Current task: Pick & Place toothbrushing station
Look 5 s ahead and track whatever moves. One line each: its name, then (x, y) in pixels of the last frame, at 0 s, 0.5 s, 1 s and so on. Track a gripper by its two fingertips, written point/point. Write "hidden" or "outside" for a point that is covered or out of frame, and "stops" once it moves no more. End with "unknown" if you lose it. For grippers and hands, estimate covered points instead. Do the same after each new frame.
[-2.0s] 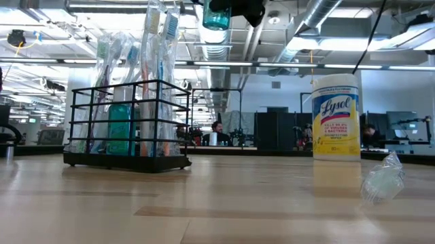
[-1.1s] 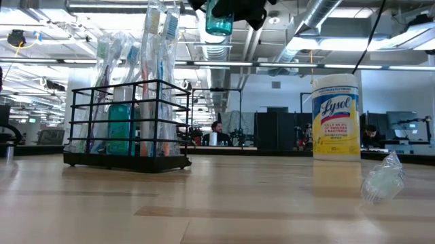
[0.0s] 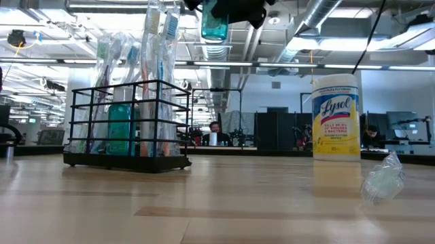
small teal mouthwash bottle: (215, 14) (204, 3) (170, 1) (145, 7) (129, 15) (121, 27) (116, 43) (103, 24) (96, 47) (99, 54) (101, 55)
robot's left gripper: (218, 6)/outside outside outside outside (136, 10)/(132, 3) (128, 27)/(125, 20) (124, 38)/(121, 34) (112, 19)/(109, 13) (104, 41)/(102, 37) (106, 45)/(104, 42) (109, 51)/(108, 47)
robot's right gripper: (214, 16)/(214, 22) (217, 20)/(217, 26) (217, 21)/(217, 28) (217, 21)/(217, 28) (218, 22)/(218, 28) (219, 23)/(218, 29) (220, 24)/(219, 31) (220, 25)/(220, 31) stops

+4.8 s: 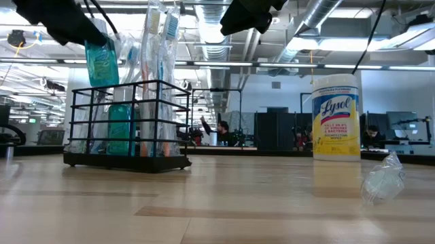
small teal mouthwash bottle: (101, 55) (102, 56) (105, 61) (107, 78) (107, 92) (108, 98) (108, 99) (108, 99) (106, 120) stops
robot's left gripper: (108, 46)/(106, 42) (110, 49)/(108, 45) (112, 54)/(110, 50) (115, 72)/(113, 68) (114, 85)/(113, 82) (119, 92)/(118, 89) (118, 98)/(117, 94) (119, 98)/(117, 94) (119, 97)/(117, 93) (124, 89)/(121, 84) (128, 78)/(125, 73)

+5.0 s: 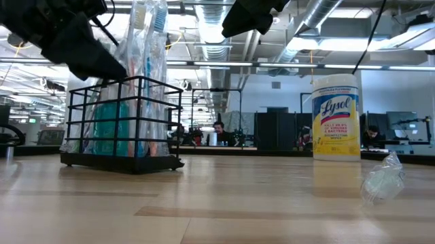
wrapped green toothbrush: (384, 180) (384, 180) (384, 180) (384, 180) (384, 180) (384, 180) (384, 180) (385, 178) (377, 178) (383, 176) (342, 157)
robot's left gripper: (128, 78)/(125, 73) (129, 53)/(126, 46) (128, 19)/(124, 9) outside outside outside outside stops
robot's right gripper: (224, 29)/(224, 36) (224, 29)/(224, 36) (225, 30)/(224, 36) (264, 50)/(261, 56) (324, 88)/(318, 93) (370, 81)/(355, 89) (381, 135)/(359, 138) (410, 176)/(384, 175) (395, 186)/(370, 182) (363, 198)/(348, 193) (313, 170)/(313, 170)

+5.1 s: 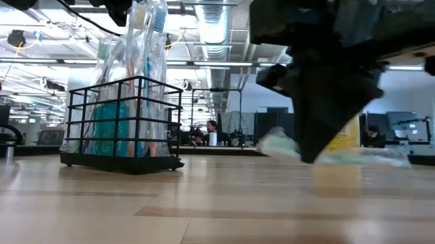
wrapped green toothbrush: (331, 152) (270, 75) (230, 41) (220, 34) (230, 26) (245, 17) (215, 17) (186, 17) (183, 17) (179, 18) (165, 33)
robot's right gripper: (299, 161)/(298, 161) (244, 72)/(244, 72) (193, 1)/(193, 1) outside outside outside outside outside outside outside outside

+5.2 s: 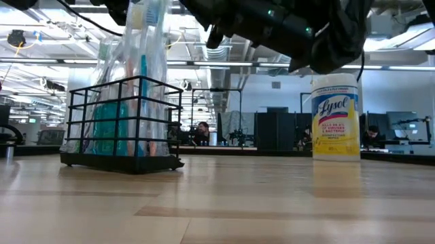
wrapped green toothbrush: (158, 41) (158, 41) (159, 37) (162, 33) (166, 40) (167, 56) (167, 74) (167, 90) stops
robot's right gripper: outside outside outside outside outside (164, 26)/(164, 26) (165, 45)/(165, 45) (165, 57)/(165, 57) (165, 54)/(165, 55) (180, 44)/(179, 50) (230, 55)/(227, 61)

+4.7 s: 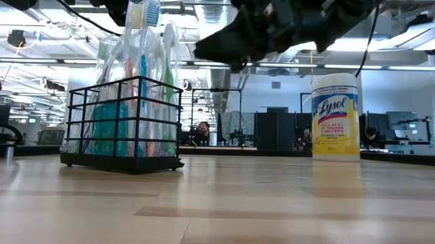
wrapped green toothbrush: hidden hidden hidden hidden hidden hidden hidden (418, 178) (397, 171) (357, 145) (296, 90)
robot's right gripper: (195, 49)/(193, 55) (249, 70)/(245, 76) (327, 106)/(321, 114) outside/(412, 118) outside outside outside outside (412, 176)/(412, 176) (364, 152)/(364, 152) (303, 99)/(303, 99)

